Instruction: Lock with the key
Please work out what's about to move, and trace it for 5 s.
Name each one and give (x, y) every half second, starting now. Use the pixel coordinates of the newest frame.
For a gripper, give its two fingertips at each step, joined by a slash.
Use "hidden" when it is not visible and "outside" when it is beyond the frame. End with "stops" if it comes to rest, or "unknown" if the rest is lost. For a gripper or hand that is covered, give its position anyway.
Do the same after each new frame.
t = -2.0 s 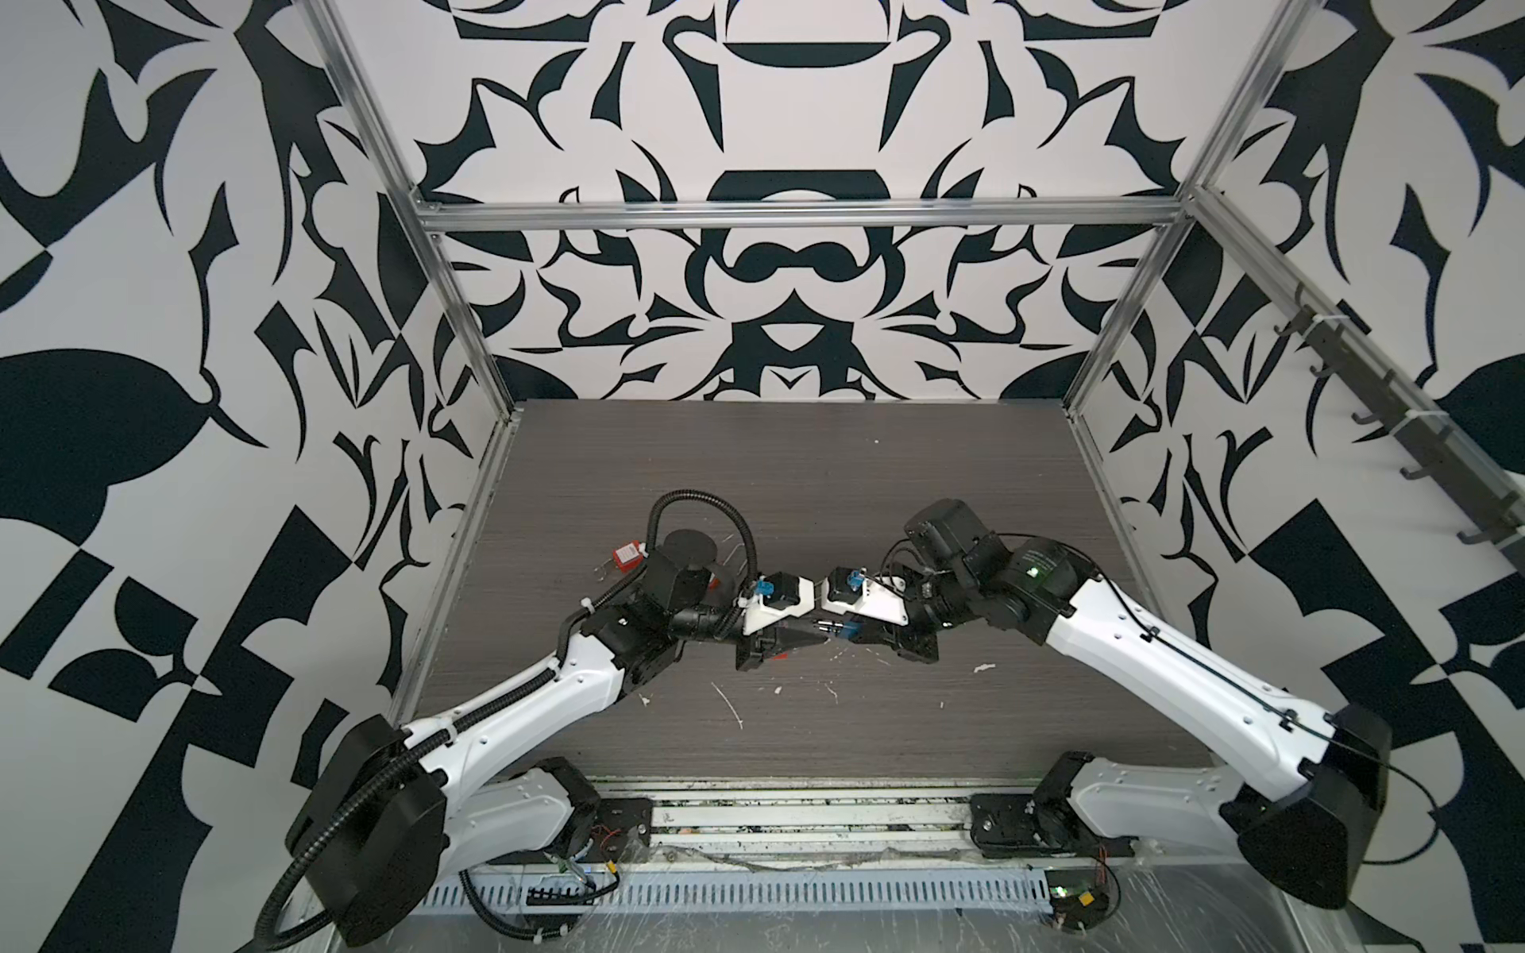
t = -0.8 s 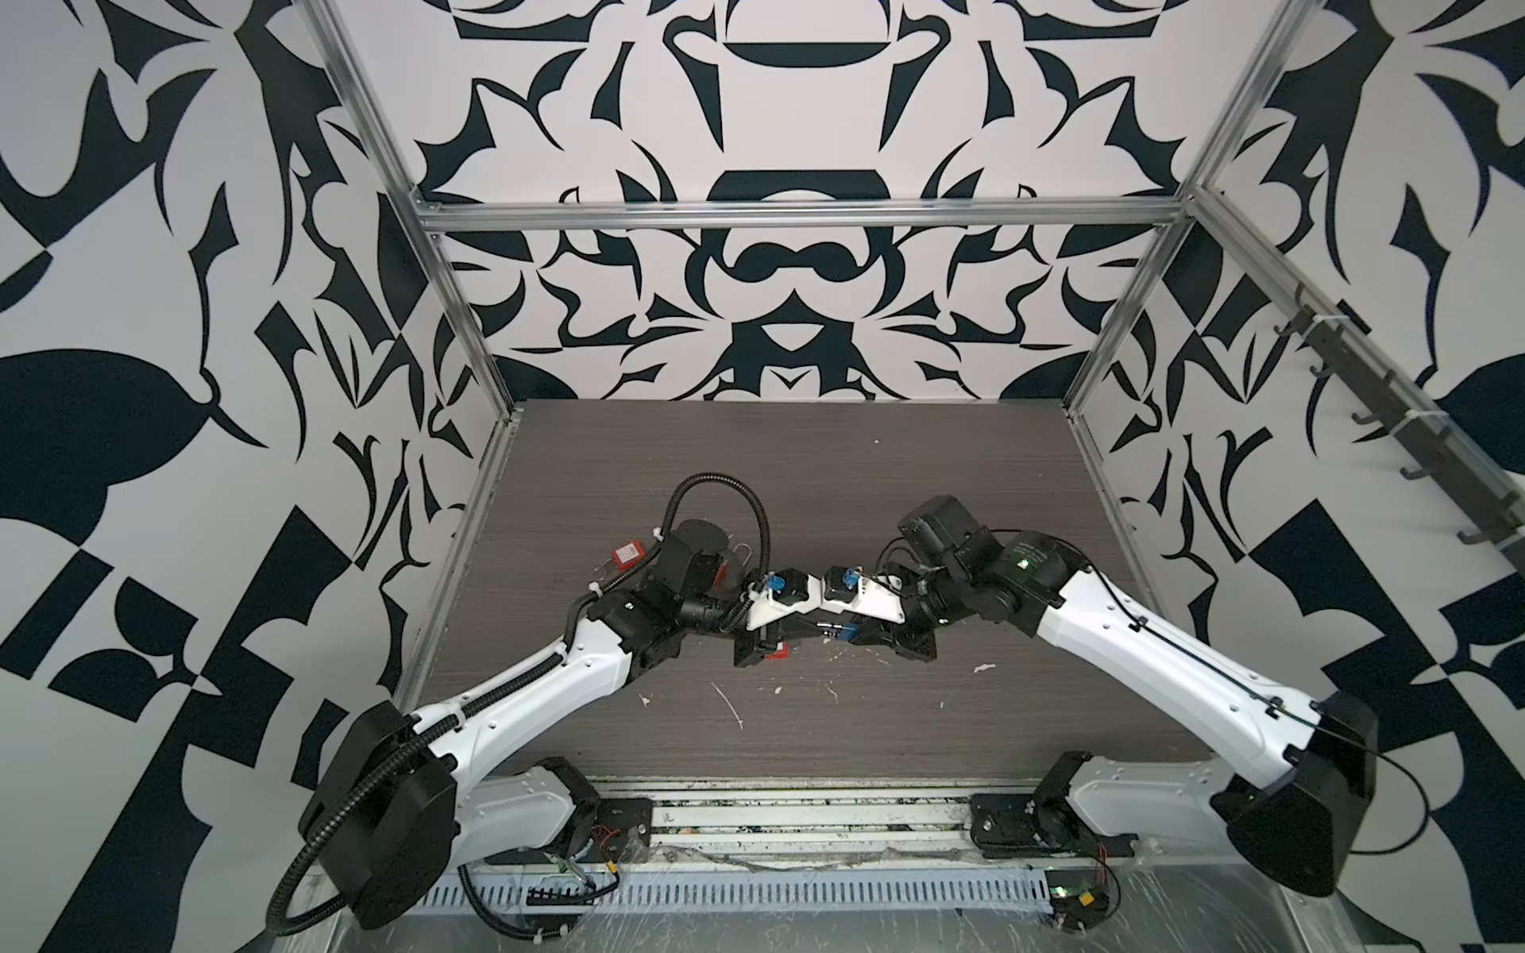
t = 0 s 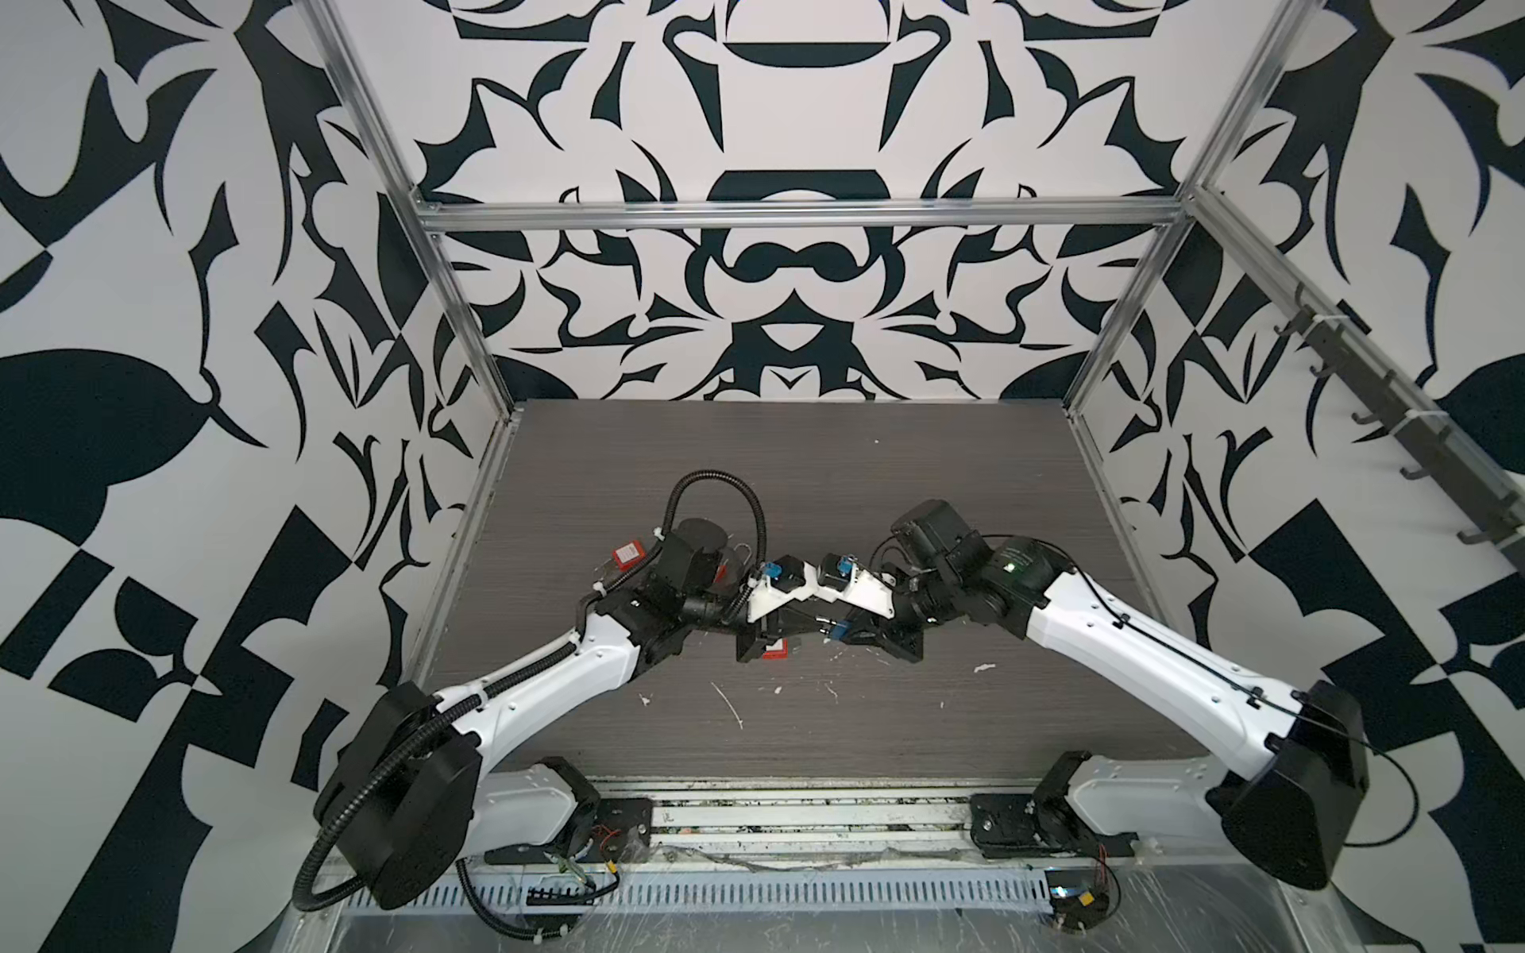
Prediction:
robot's right gripper: (840, 639)/(841, 629) (839, 635)/(840, 626) (833, 641)/(833, 631) (829, 645)/(829, 635) (827, 639)/(827, 629) (835, 627)/(838, 588) (857, 639)/(864, 606) (854, 626)/(858, 610) (853, 630)/(855, 619) stops

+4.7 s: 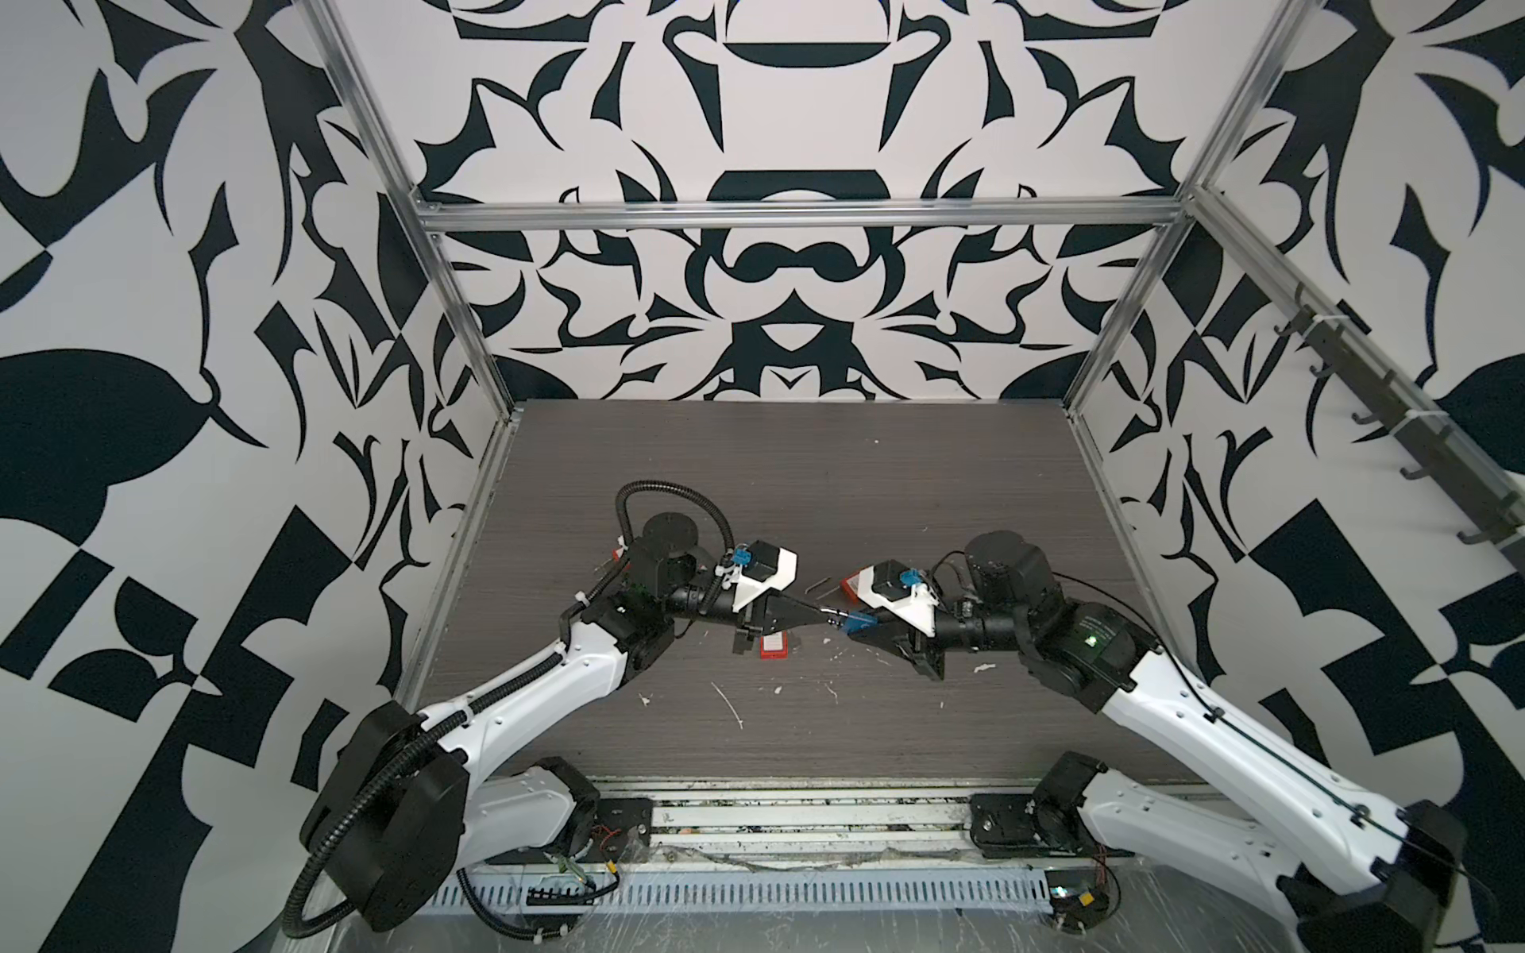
robot's left gripper: (827, 608)/(827, 613) (827, 599)/(827, 619) (822, 606)/(820, 630) (822, 615)/(820, 634) (823, 627)/(823, 633) (825, 633)/(825, 638) (826, 634)/(826, 639) (828, 643)/(828, 648) (834, 649)/(834, 654) (815, 620)/(814, 625) (808, 627)/(807, 632)

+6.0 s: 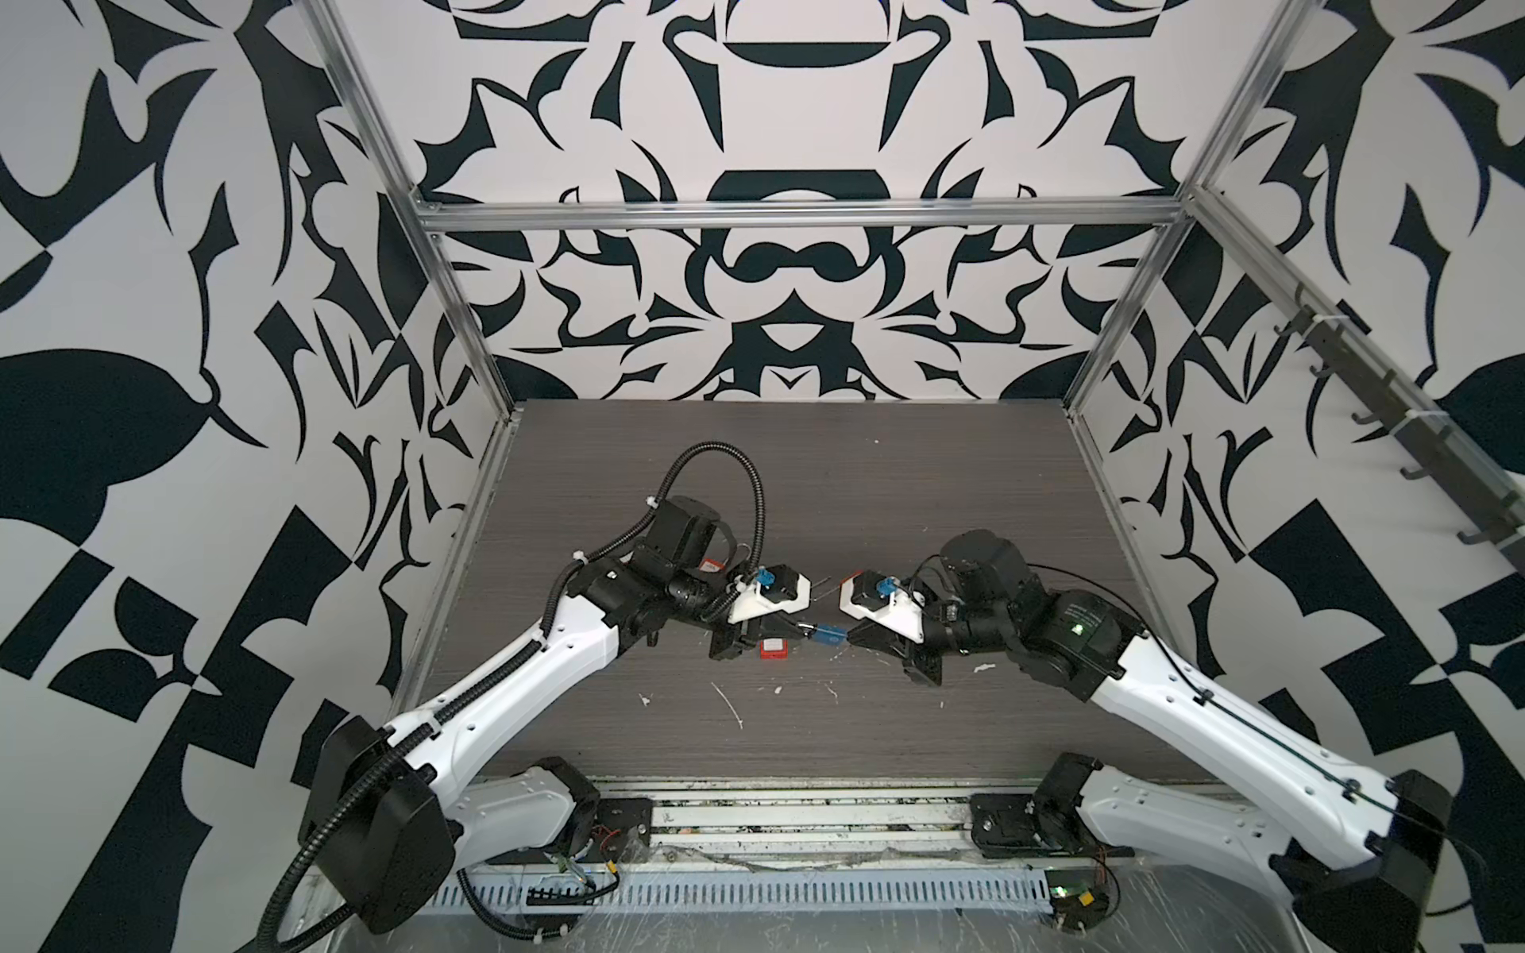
robot's left gripper: (803, 630)/(803, 635) (803, 631)/(803, 636) (797, 629)/(797, 634) (772, 629)/(772, 633) (782, 629)/(782, 632) (800, 638)/(800, 641) (805, 646)/(805, 649) (809, 641)/(809, 644) (813, 624)/(813, 632) (823, 596)/(823, 610) (757, 506)/(769, 521)
robot's right gripper: (850, 639)/(850, 637) (851, 640)/(851, 639) (874, 638)/(874, 637) (895, 630)/(895, 630) (902, 617)/(903, 616) (911, 615)/(911, 614) (910, 613)/(910, 612) (907, 614)/(907, 613) (906, 614)/(906, 614) (907, 621)/(907, 621) (879, 637)/(880, 637)

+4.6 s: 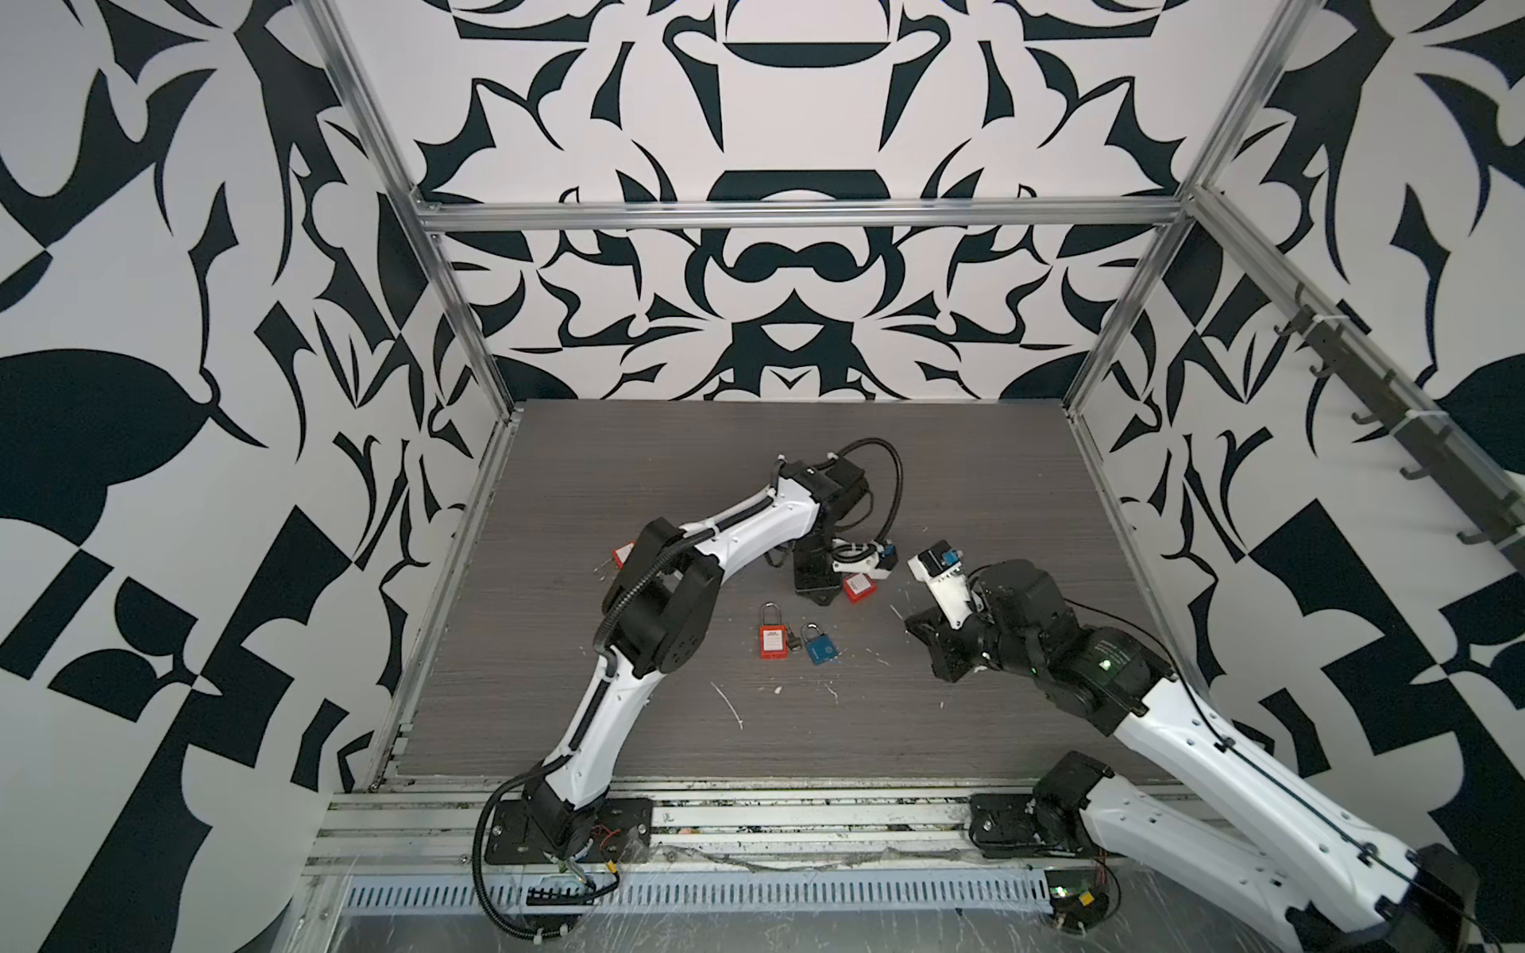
small dark key: (898, 612) hidden hidden hidden hidden (846, 639) stops
robot's left gripper: (822, 586)/(823, 602) (744, 506)/(758, 522) (696, 534)/(729, 550) (695, 546)/(730, 559) (701, 546)/(737, 559) (707, 537)/(745, 553) stops
robot's right gripper: (907, 624)/(907, 624) (870, 638)/(871, 638) (842, 627)/(843, 627) (839, 638)/(839, 638) (840, 637)/(858, 633) (851, 618)/(872, 586) (858, 605)/(863, 558) (842, 594)/(842, 558) (851, 608)/(854, 577) (863, 619)/(870, 587) (864, 613)/(868, 590)

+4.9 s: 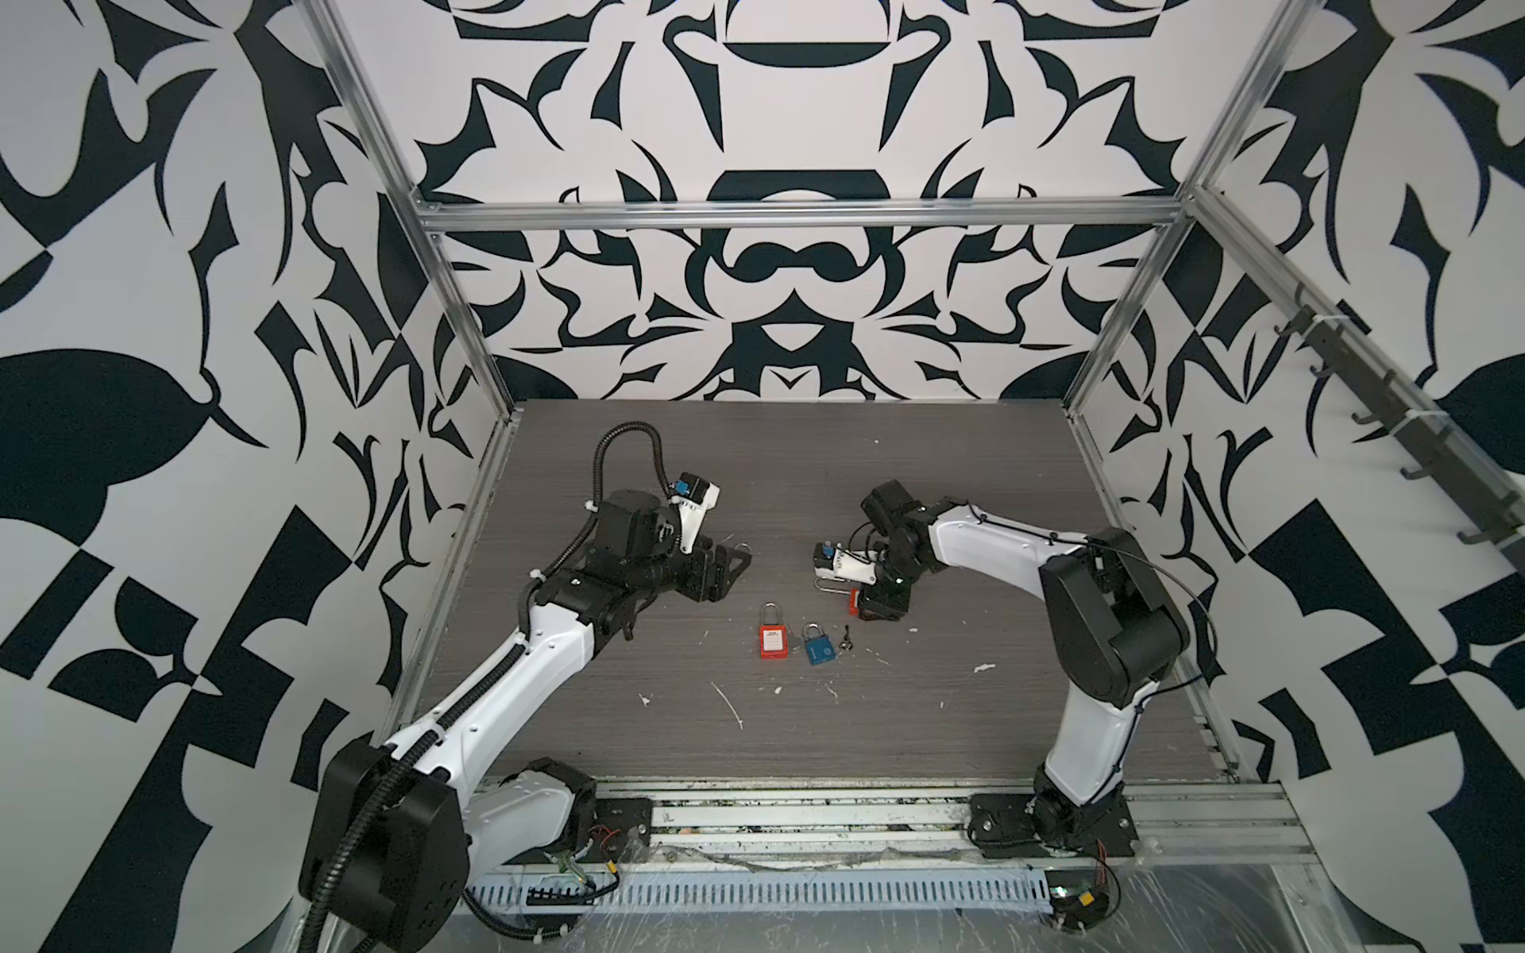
red padlock: (853, 600) (851, 591) (867, 598) (866, 614) (865, 624) (870, 622) (879, 632) stops
robot's left gripper: (713, 543)/(750, 559) (722, 544)/(755, 564) (784, 580)/(790, 610) (825, 599)/(825, 622) (826, 610)/(826, 614) (830, 617)/(830, 619) (838, 627)/(838, 629) (841, 633)/(841, 635) stops
robot's right gripper: (864, 617)/(869, 590) (864, 606)/(866, 585) (884, 616)/(883, 590) (881, 639)/(879, 612) (878, 641)/(877, 613) (883, 655)/(882, 610) (893, 652)/(894, 618) (887, 657)/(887, 626) (883, 652)/(883, 637) (878, 655)/(878, 641) (867, 659)/(866, 628)

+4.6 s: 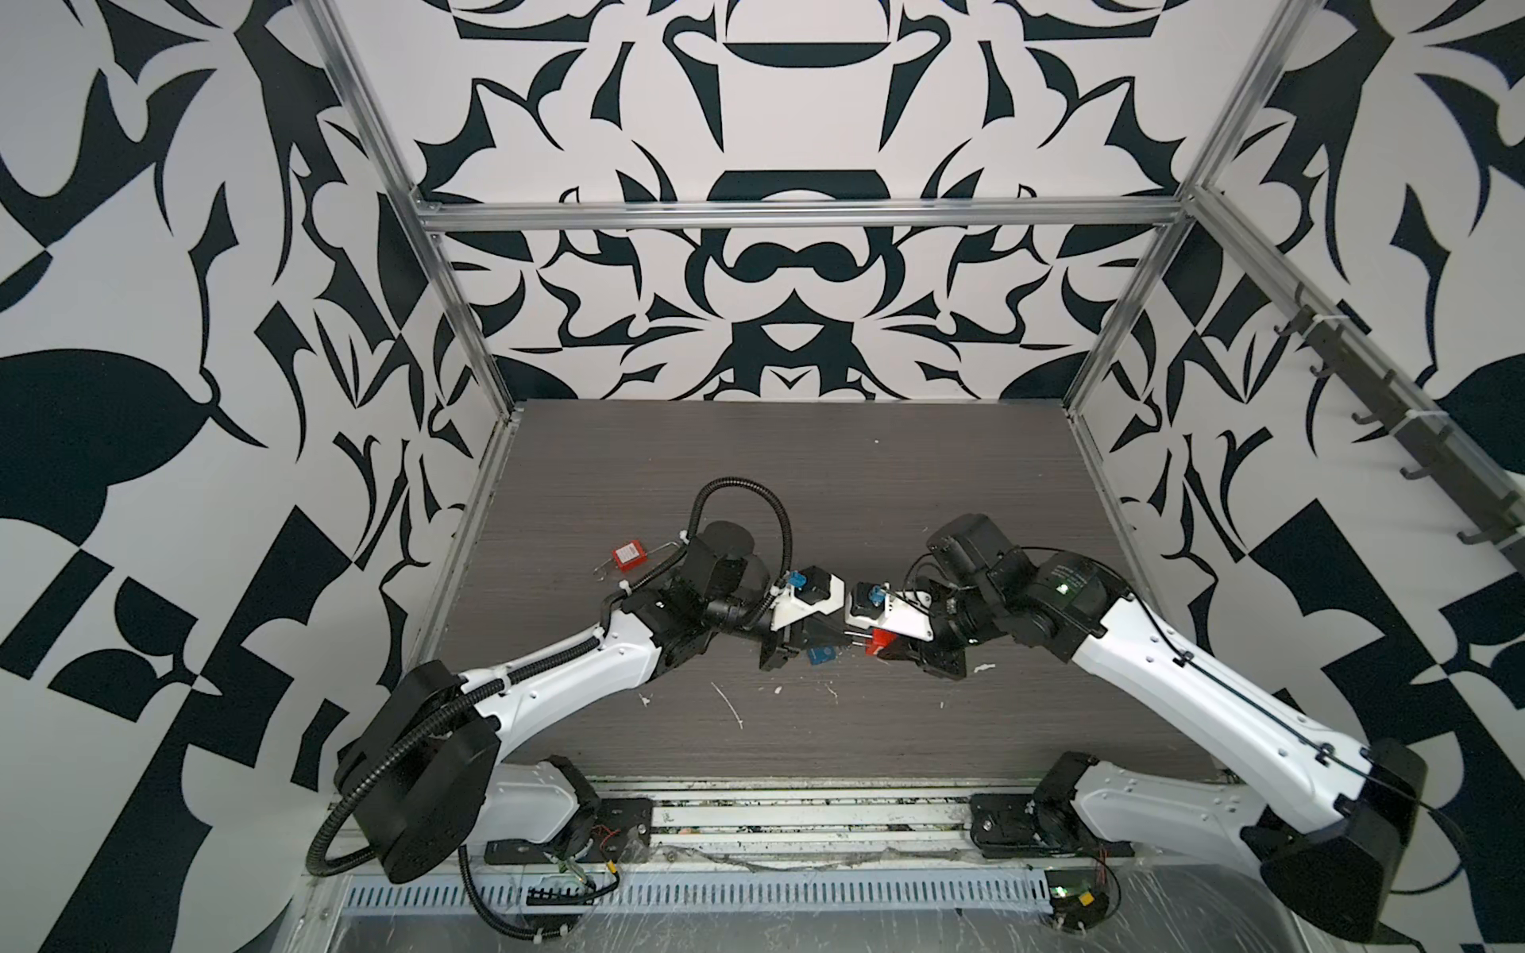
red padlock: (874, 639) (870, 634) (867, 631) (867, 633) (867, 630) (865, 637) (867, 639) (859, 638) (848, 630) (853, 614) (866, 629)
robot's left gripper: (853, 639)/(853, 642) (846, 634)/(846, 636) (837, 628)/(837, 630) (836, 632)/(836, 634) (837, 628)/(837, 630) (837, 632)/(837, 635) (838, 634)/(838, 636) (832, 635)/(832, 638) (794, 627)/(794, 629) (809, 603)/(809, 605) (850, 609)/(850, 611)
robot's right gripper: (877, 654)/(877, 640) (867, 662)/(866, 623) (909, 658)/(913, 601) (900, 650)/(904, 607) (898, 636)/(905, 594) (916, 657)/(917, 630) (901, 648)/(901, 643) (897, 655)/(897, 653) (900, 651)/(900, 649) (932, 630)/(933, 629) (960, 625)/(961, 624)

